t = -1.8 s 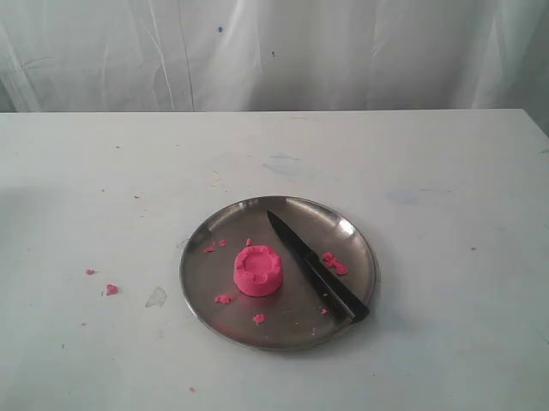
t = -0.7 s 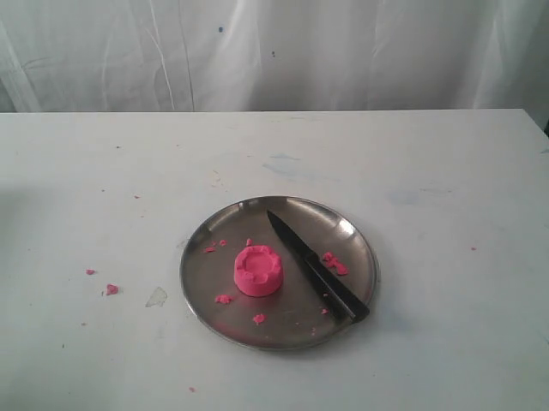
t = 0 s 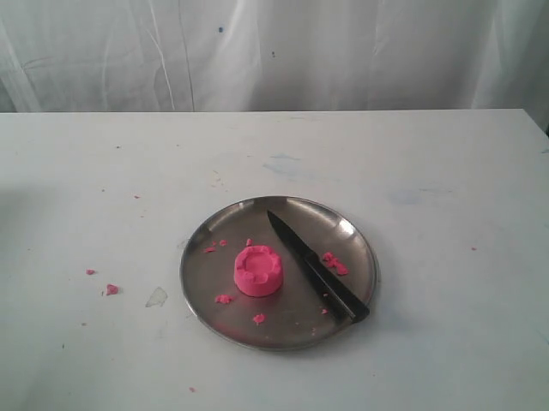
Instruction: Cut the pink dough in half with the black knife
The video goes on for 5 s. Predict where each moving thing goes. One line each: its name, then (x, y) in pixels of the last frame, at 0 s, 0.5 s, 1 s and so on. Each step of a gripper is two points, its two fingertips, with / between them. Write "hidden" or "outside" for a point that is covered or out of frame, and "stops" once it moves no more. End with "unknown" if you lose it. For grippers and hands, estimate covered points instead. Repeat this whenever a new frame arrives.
black knife: (318, 268) (318, 268) (318, 268) (318, 268) (318, 268) (319, 267) (319, 265) (343, 298) (340, 300) (334, 302) (328, 311)
robot's right gripper: outside (536, 106)/(536, 106) (371, 238)/(371, 238) (318, 266)/(347, 242) (319, 299)/(345, 275) (320, 314)/(345, 291) (328, 298)/(342, 285) (367, 343)/(383, 328) (356, 343)/(385, 317) (371, 347)/(394, 304) (382, 365)/(397, 320)

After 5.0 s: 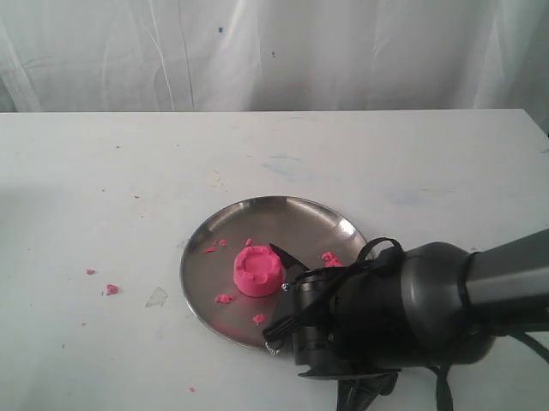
black knife: (328, 311) (321, 314) (348, 275) (362, 254) (327, 296) (324, 300) (320, 222) (344, 152) (369, 105) (374, 109) (380, 112)
pink dough, larger half: (256, 277) (226, 300) stops
pink dough, smaller half: (262, 260) (233, 282) stops
robot's right gripper: (382, 365)/(397, 320) (397, 346)/(404, 326) (411, 310)/(423, 295) (386, 290)/(401, 288) (358, 336)/(369, 342) (356, 338)/(367, 344) (350, 285)/(359, 289) (396, 194)/(408, 188) (414, 188)/(428, 183) (418, 196)/(431, 190) (425, 195)/(440, 189)

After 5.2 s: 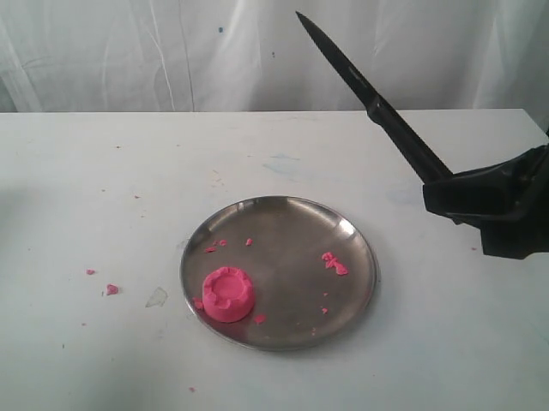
black knife: (382, 114) (359, 159) (337, 204) (298, 265) (273, 277) (274, 294) (278, 293) (278, 292) (278, 298) stops
robot's left gripper: outside (82, 243)/(85, 245) (180, 281)/(183, 283) (206, 204)/(208, 207) (209, 228)/(211, 230) (189, 221)/(191, 223) (200, 250)/(202, 252) (209, 261)/(211, 263) (209, 261)/(211, 263) (210, 266)/(212, 268) (210, 267)/(212, 269)
robot's right gripper: (425, 195)/(440, 189) (429, 191)/(444, 185) (384, 269)/(396, 259) (337, 320)/(344, 303) (321, 303)/(326, 287) (328, 325)/(333, 308) (334, 328)/(339, 312) (334, 327)/(340, 311) (332, 342)/(339, 327) stops

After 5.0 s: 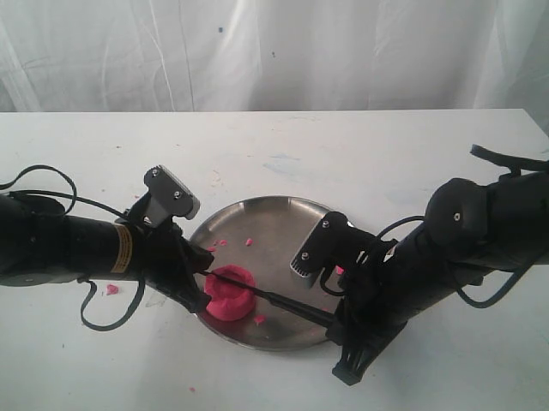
robot's left gripper: (210, 267)/(212, 269) (210, 268)/(212, 270) (209, 269)/(211, 271) (209, 270)/(211, 272) (208, 270)/(211, 272) (208, 271)/(210, 273) (207, 271)/(209, 273) (205, 272)/(206, 274) (203, 273)/(205, 274) (198, 278)/(200, 280) (203, 276)/(205, 278)
robot's right gripper: (331, 341)/(338, 326) (331, 341)/(338, 326) (331, 340)/(338, 325) (331, 340)/(338, 325) (331, 340)/(338, 325) (328, 341)/(336, 327) (328, 348)/(336, 334) (328, 349)/(336, 335) (327, 353)/(335, 340) (339, 359)/(348, 346) (336, 352)/(345, 339)

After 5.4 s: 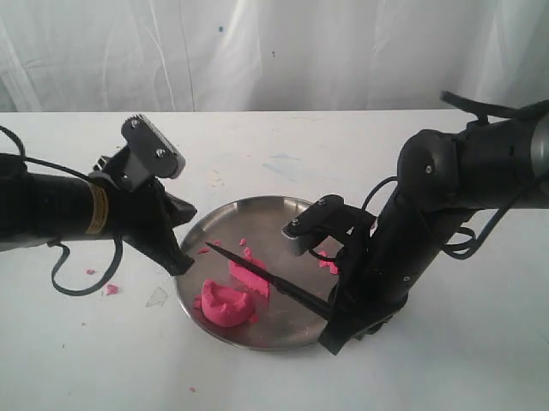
black knife: (284, 286) (279, 292) (274, 298) (269, 304) (278, 305) (286, 306) (276, 311) (274, 312) (289, 263) (335, 191) (332, 222)
pink dough, smaller half: (250, 275) (250, 274) (250, 274) (250, 273) (257, 269) (265, 264) stops
robot's left gripper: (192, 215)/(195, 218) (136, 114)/(140, 116) (124, 118)/(127, 120) stops
robot's right gripper: (332, 339)/(342, 327) (329, 337)/(341, 327) (317, 349)/(327, 337) (317, 363)/(327, 351) (324, 361)/(335, 350) (339, 353)/(352, 343) (314, 375)/(325, 364) (318, 369)/(329, 357) (323, 320)/(335, 310) (369, 239)/(382, 228) (352, 271)/(365, 262)

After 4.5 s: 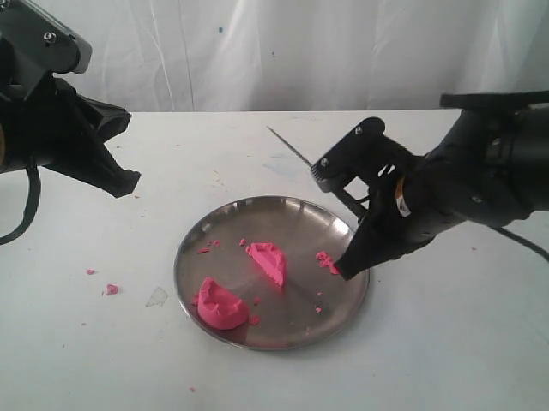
black knife: (335, 191) (332, 222) (328, 253) (321, 256) (314, 258) (309, 260) (303, 263) (298, 266) stops
robot's left gripper: (124, 118)/(127, 120) (124, 118)/(127, 120) (124, 118)/(127, 120) (124, 118)/(127, 120) (124, 118)/(127, 120) (124, 118)/(127, 120) (123, 118)/(127, 120) (82, 137)/(85, 139) (46, 168)/(50, 169) stops
robot's right gripper: (369, 239)/(382, 228) (352, 271)/(365, 262) (348, 292)/(360, 282) (346, 296)/(361, 284) (339, 296)/(362, 278) (355, 256)/(380, 233) (489, 209)/(493, 210) outside outside stops

